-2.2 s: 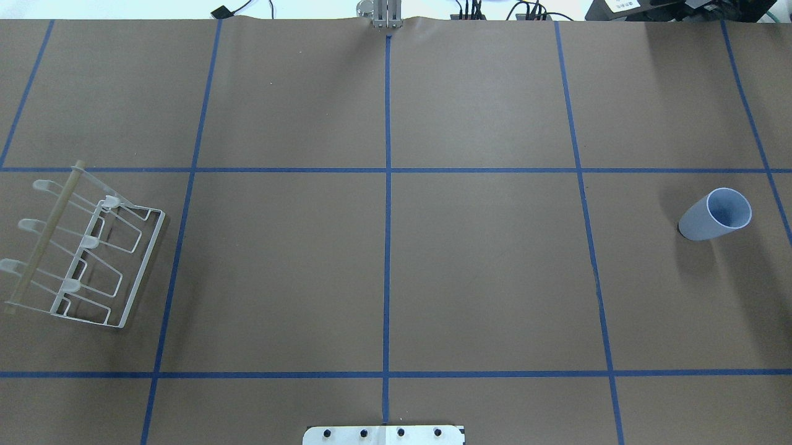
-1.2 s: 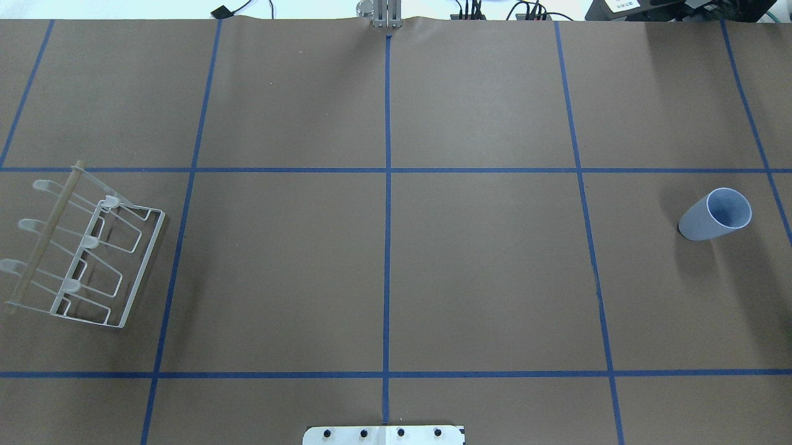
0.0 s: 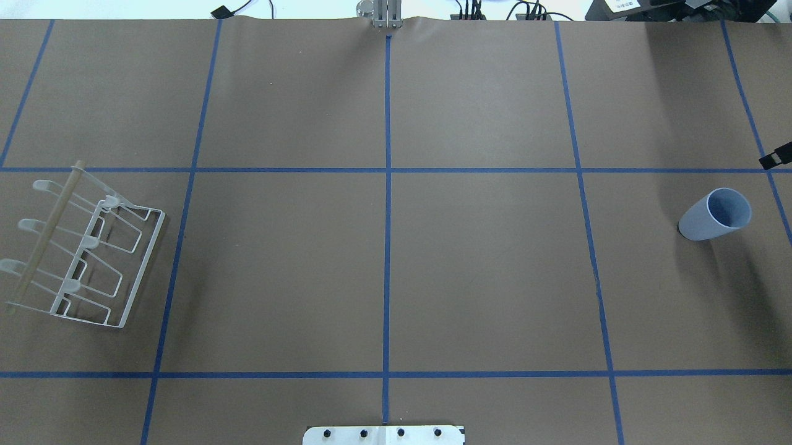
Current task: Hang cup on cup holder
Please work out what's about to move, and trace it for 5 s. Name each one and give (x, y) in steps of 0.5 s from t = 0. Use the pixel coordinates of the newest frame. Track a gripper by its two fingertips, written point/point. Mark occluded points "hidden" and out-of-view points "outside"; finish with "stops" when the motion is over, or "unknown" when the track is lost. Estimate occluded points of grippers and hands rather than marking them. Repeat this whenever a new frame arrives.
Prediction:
light blue cup: (715, 214) (715, 214) (715, 214) (714, 213) (705, 205) (677, 166) (628, 156) (580, 145) (526, 151) (487, 176) (466, 198)
robot's left gripper: outside outside outside outside outside outside outside outside (82, 75)/(103, 37) (205, 87)/(223, 31) (309, 137)/(316, 70)
robot's right gripper: (767, 164)/outside (742, 187)/(772, 172) (732, 202)/(761, 187) (725, 206)/(744, 196) (731, 198)/(733, 197) (703, 153)/(704, 153) (655, 133)/(656, 133) (609, 143)/(610, 144) (555, 154)/(556, 155) (517, 181)/(517, 182) (490, 208)/(489, 209)

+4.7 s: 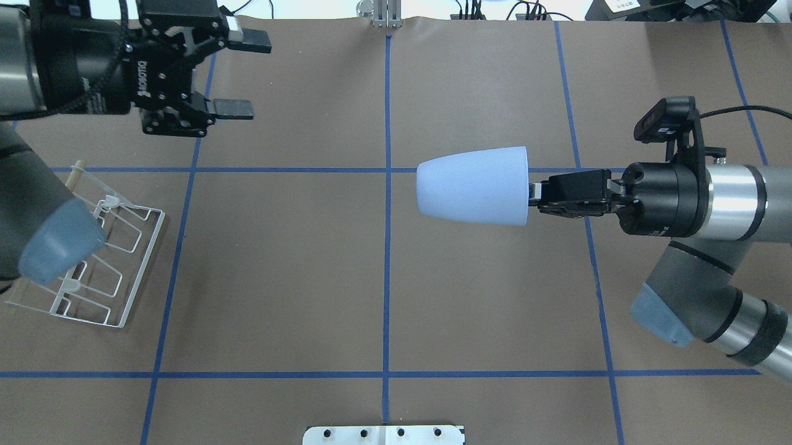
light blue cup: (475, 187) (462, 204) (446, 198) (442, 199) (440, 198) (437, 199) (437, 199) (433, 204) (434, 204) (420, 181) (367, 150)
robot's left gripper: (249, 105)/(265, 45) (322, 144)/(326, 76) (345, 165)/(350, 96) (359, 182)/(366, 113) (373, 201)/(382, 134) (383, 217)/(394, 149) (390, 227)/(401, 159) (398, 224)/(408, 171) (399, 225)/(409, 174) (386, 201)/(395, 152) (355, 159)/(371, 121)
robot's right gripper: (505, 191)/(504, 192) (485, 211)/(484, 211) (469, 205)/(468, 206) (464, 207)/(463, 207) (462, 205)/(461, 206) (461, 206)/(460, 207) (461, 205)/(460, 206) (456, 205)/(453, 208) (473, 202)/(452, 219) (510, 177)/(488, 196) (573, 94)/(573, 115)

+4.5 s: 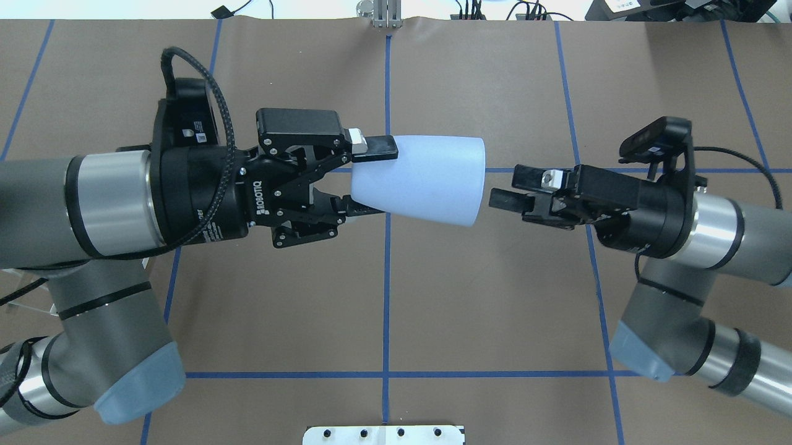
light blue cup: (420, 179) (364, 149) (308, 118) (252, 87) (164, 99) (99, 148) (83, 177) (92, 180) (102, 183) (108, 186) (108, 194)
robot's left gripper: (384, 198)/(394, 149) (354, 157)/(370, 120) (298, 107)/(326, 80) (209, 83)/(250, 70) (115, 87)/(165, 92) (51, 135)/(102, 150) (50, 163)/(98, 179) (66, 167)/(112, 182) (77, 164)/(122, 179) (81, 166)/(125, 180) (81, 173)/(123, 187)
robot's right gripper: (514, 173)/(492, 193) (577, 90)/(578, 110) (628, 70)/(653, 81) (697, 64)/(743, 63) (749, 108)/outside (777, 139)/outside (783, 145)/outside stops

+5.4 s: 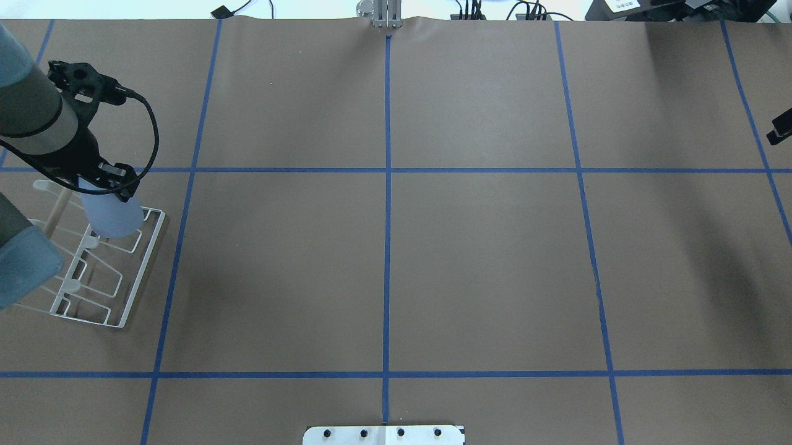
light blue cup: (110, 203) (119, 211) (126, 219) stops
robot's left gripper: (85, 183)/(127, 195) (85, 184)/(134, 198) (66, 158)/(122, 172) outside/(61, 136) outside outside outside outside stops
robot's right gripper: (777, 140)/outside (775, 138)/outside (776, 137)/outside (788, 145)/outside outside outside outside outside outside stops

